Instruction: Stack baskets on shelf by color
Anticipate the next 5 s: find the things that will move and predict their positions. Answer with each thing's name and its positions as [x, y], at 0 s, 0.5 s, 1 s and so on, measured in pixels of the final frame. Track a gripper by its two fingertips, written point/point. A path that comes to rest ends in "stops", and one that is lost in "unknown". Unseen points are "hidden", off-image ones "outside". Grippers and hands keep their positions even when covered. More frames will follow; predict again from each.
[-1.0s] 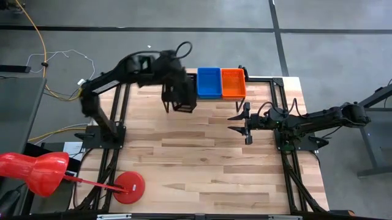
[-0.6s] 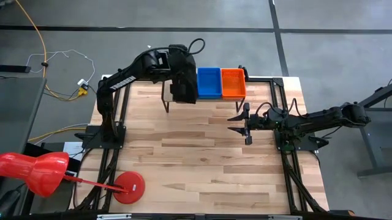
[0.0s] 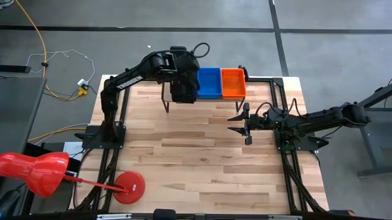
robot's left gripper: [183, 70]/[183, 70] [183, 69]/[183, 69] [186, 67]/[186, 71] [191, 77]/[191, 83] [190, 99]/[189, 102] [166, 108]/[166, 109] [156, 114]/[156, 114] [158, 125]/[158, 125] [157, 132]/[157, 132] stops
robot's right gripper: [227, 128]/[227, 121] [227, 128]/[227, 121] [227, 128]/[227, 121] [227, 128]/[227, 121] [228, 129]/[227, 122] [228, 129]/[227, 122] [228, 125]/[227, 119] [228, 126]/[228, 120] [240, 129]/[239, 122] [247, 127]/[247, 126] [248, 128]/[248, 128]

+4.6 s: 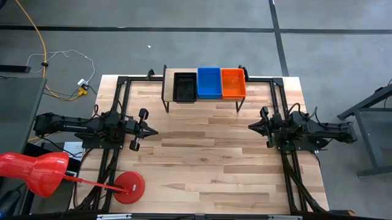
robot's left gripper: [158, 134]/[158, 134] [158, 134]/[158, 134] [158, 134]/[158, 134] [158, 134]/[158, 134] [149, 134]/[149, 134] [142, 133]/[142, 133] [145, 135]/[145, 135] [151, 140]/[151, 140] stops

